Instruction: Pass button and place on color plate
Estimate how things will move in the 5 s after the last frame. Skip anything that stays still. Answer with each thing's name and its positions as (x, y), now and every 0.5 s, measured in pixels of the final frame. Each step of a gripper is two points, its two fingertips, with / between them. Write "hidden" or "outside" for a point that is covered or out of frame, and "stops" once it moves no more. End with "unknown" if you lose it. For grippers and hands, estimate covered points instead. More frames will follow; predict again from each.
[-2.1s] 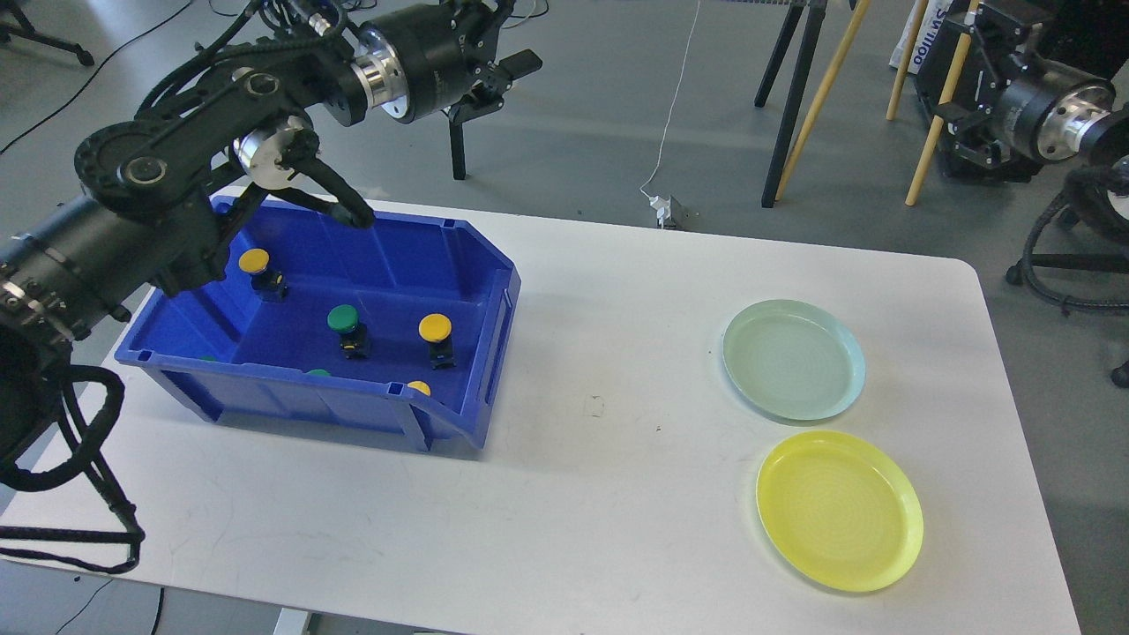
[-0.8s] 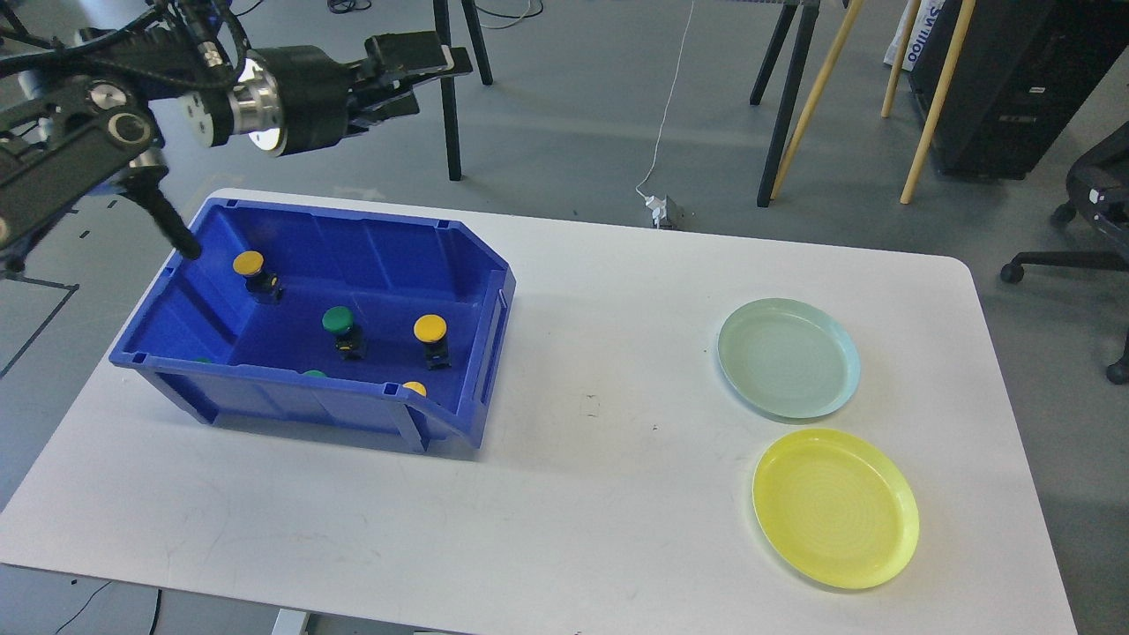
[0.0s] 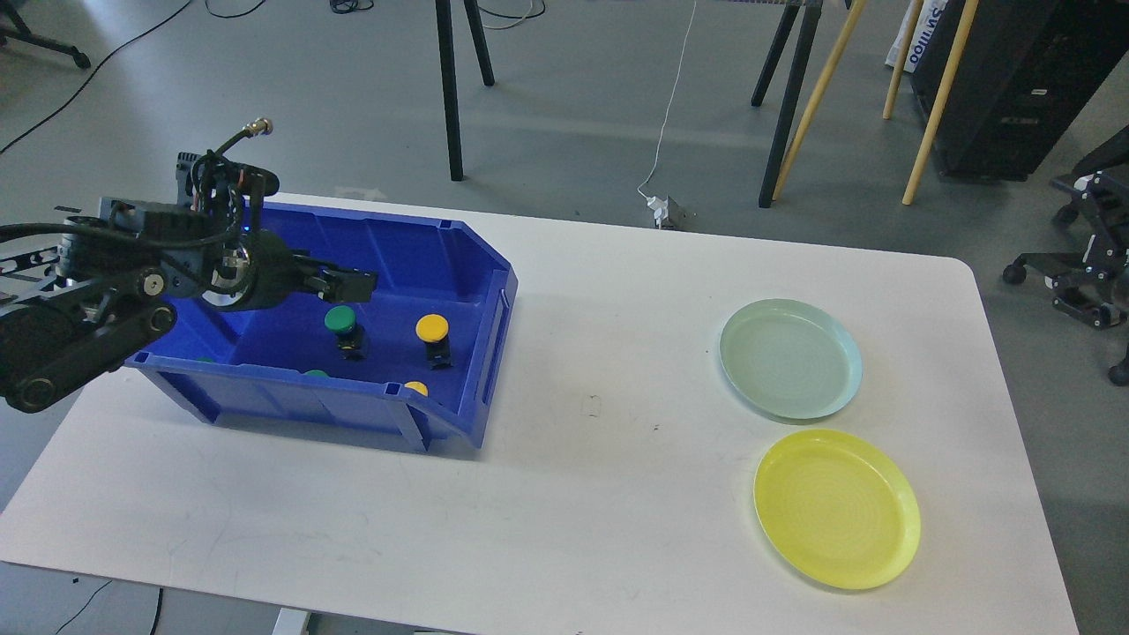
green push button: (348, 333) (348, 333) (348, 333) (348, 333) (382, 248) (446, 86) (561, 7) (607, 11) (624, 14) (628, 16) (676, 68)
robot's left gripper: (362, 276)/(297, 258) (354, 311)/(290, 295) (377, 325)/(317, 312) (356, 326)/(338, 321) (328, 305)/(314, 301) (352, 59)/(341, 66) outside/(532, 5) outside/(611, 17) outside/(612, 16) outside/(606, 26) outside/(568, 53)
robot's right gripper: (1073, 169)/(1047, 243) (995, 193)/(977, 265) (989, 202)/(973, 273) (985, 204)/(970, 275) (983, 197)/(968, 268) (918, 112)/(888, 186) (815, 9)/(774, 92) outside/(672, 59) outside/(646, 8) (632, 6)/(629, 16) outside/(647, 3)

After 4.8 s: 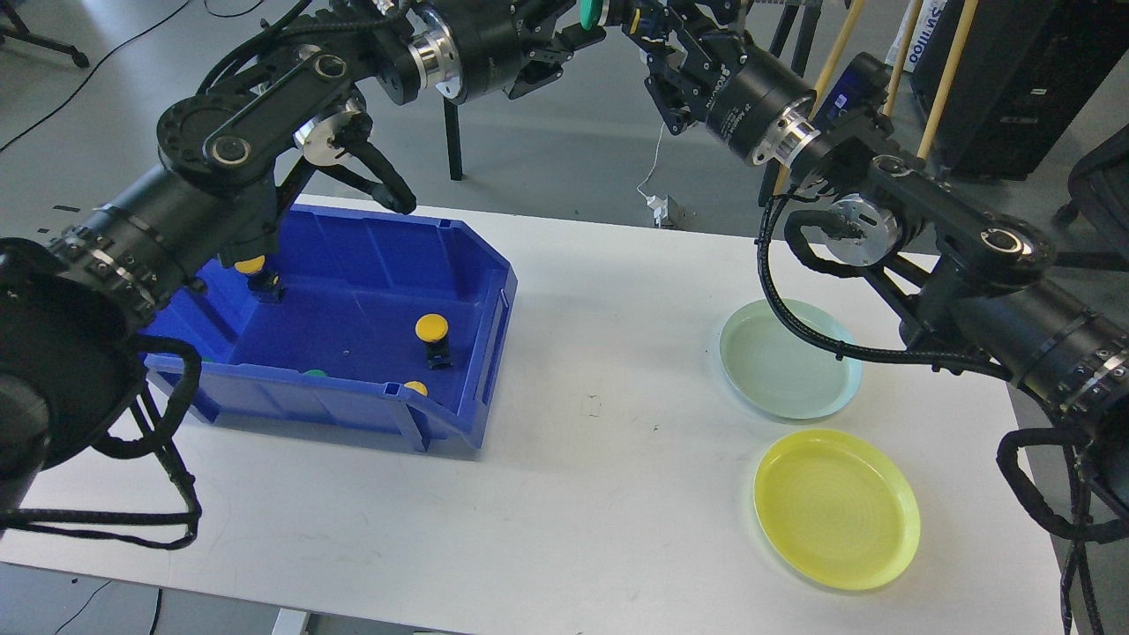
green push button: (624, 18) (788, 178) (819, 316) (793, 329) (785, 325) stops
yellow push button: (436, 340) (436, 340) (436, 340) (436, 340) (436, 340) (436, 340) (436, 340) (436, 340) (414, 289) (415, 118) (587, 19)
robot's left gripper: outside/(588, 53) outside/(464, 57) outside/(432, 25) outside/(389, 59) (378, 218)/(316, 206) (419, 327)/(364, 299) (445, 344)/(395, 320) (434, 343)/(418, 336) (408, 317)/(397, 313) (374, 94)/(363, 99) (585, 15)/(576, 26)
robot's right gripper: outside/(631, 9) (782, 135)/(780, 145) (847, 319)/(847, 344) (829, 298)/(831, 349) (910, 242)/(909, 297) (958, 239)/(957, 294) (956, 243)/(956, 298) (951, 244)/(951, 300) (950, 237)/(950, 292) (895, 150)/(884, 209) (742, 25)/(717, 98)

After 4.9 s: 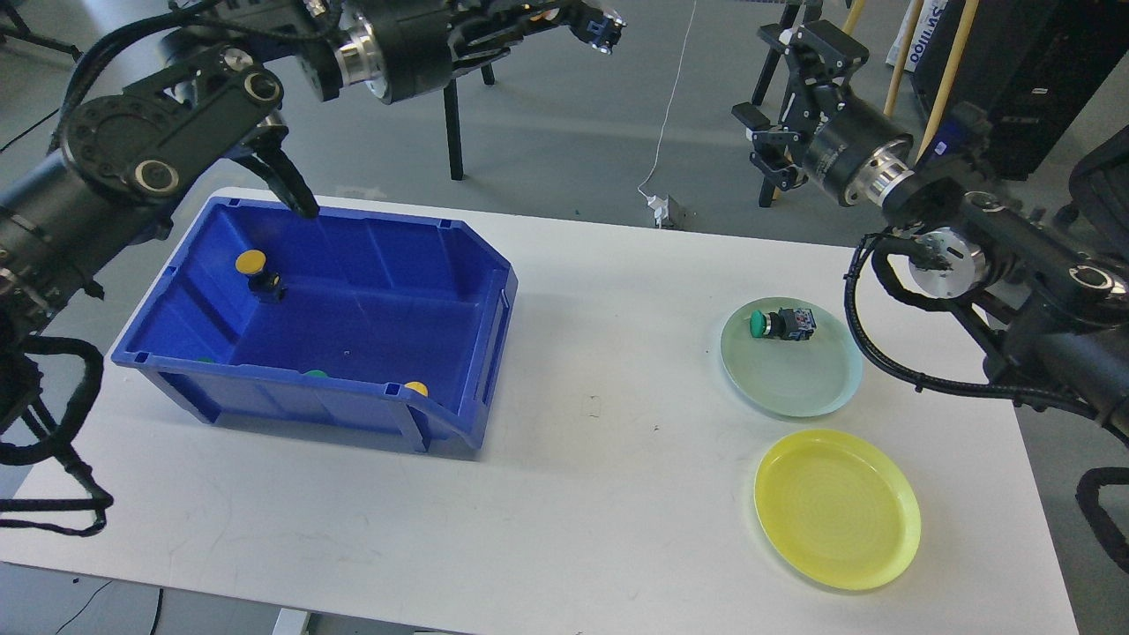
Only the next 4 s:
yellow push button: (584, 19) (601, 16) (617, 12) (619, 14) (627, 15) (733, 183) (848, 396) (884, 493) (844, 491)
robot's left gripper: (549, 10)/(541, 21) (617, 5)/(609, 18) outside/(611, 9) outside/(592, 12) outside/(565, 51) outside/(490, 47) outside/(492, 16) outside/(496, 5) outside
robot's right gripper: (776, 35)/(752, 106) outside/(651, 49) outside/(607, 35) outside/(615, 15) outside/(620, 11) (771, 94)/(766, 109) (844, 394)/(846, 407) (887, 456)/(902, 505) (918, 334)/(925, 404)

